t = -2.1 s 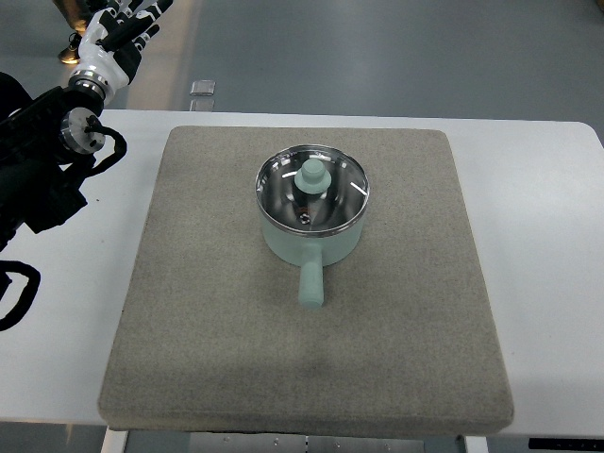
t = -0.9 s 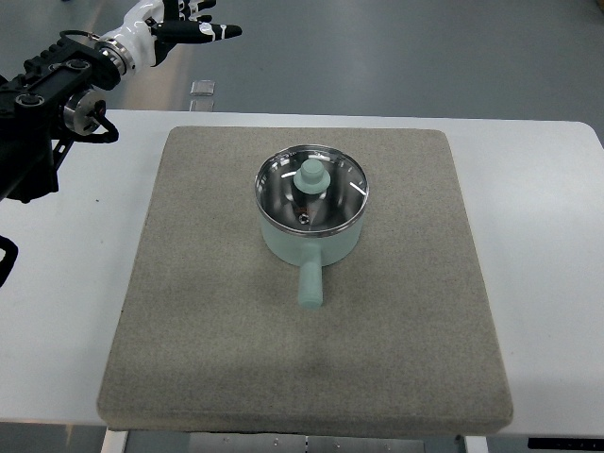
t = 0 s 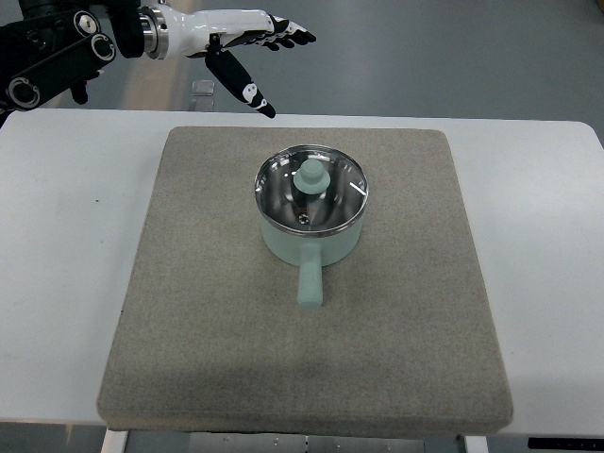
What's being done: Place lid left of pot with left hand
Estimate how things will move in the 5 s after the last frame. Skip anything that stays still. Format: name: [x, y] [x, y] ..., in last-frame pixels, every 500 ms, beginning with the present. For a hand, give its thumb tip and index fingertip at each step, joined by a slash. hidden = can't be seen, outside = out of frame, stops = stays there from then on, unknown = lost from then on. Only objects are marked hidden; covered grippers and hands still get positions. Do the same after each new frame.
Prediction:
black and white robot hand: [274, 116]/[315, 39] [275, 157]/[347, 100] [261, 173]/[344, 134] [256, 170]/[339, 137] [255, 172]/[337, 143] [254, 174]/[336, 149] [268, 179]/[350, 153] [274, 187]/[357, 161] [271, 187]/[353, 162] [271, 185]/[348, 162] [274, 184]/[338, 168]

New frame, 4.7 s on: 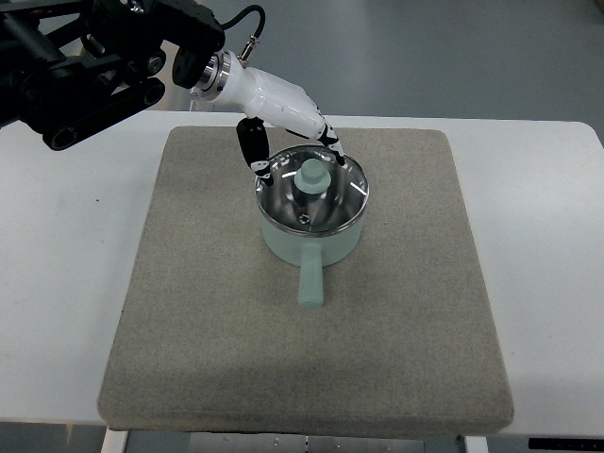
glass lid with mint green knob: [312, 189] [312, 189] [311, 189] [310, 189] [308, 189] [308, 189] [309, 189] [310, 186] [308, 179] [297, 165] [258, 140]
black and white robot hand: [272, 184]/[343, 164] [275, 184]/[335, 170] [286, 184]/[327, 178] [290, 181]/[325, 178] [294, 179]/[323, 178] [298, 177]/[323, 178] [299, 177]/[323, 179] [300, 172]/[323, 174] [298, 165]/[321, 166] [288, 152]/[310, 151] [250, 127]/[272, 123]

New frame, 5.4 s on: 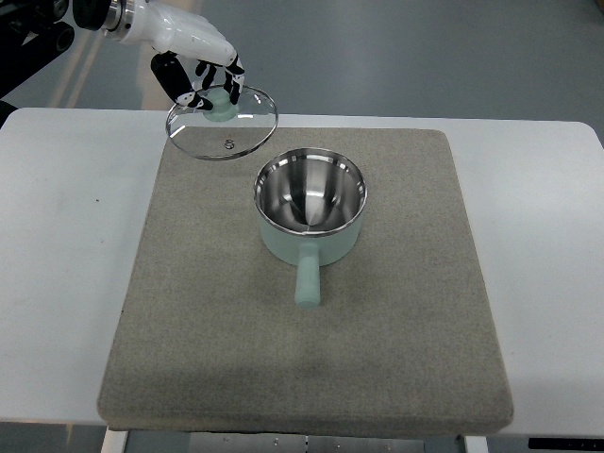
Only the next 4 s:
glass lid with mint green knob: [222, 122] [178, 121] [183, 166] [195, 202] stops
black and white robot hand: [212, 108]/[233, 103] [169, 106]/[190, 99] [179, 140]/[193, 139] [195, 169]/[204, 172] [209, 164]/[232, 145] [233, 131]/[265, 66] [238, 98]/[234, 20] [213, 74]/[177, 17] [212, 60]/[176, 30]

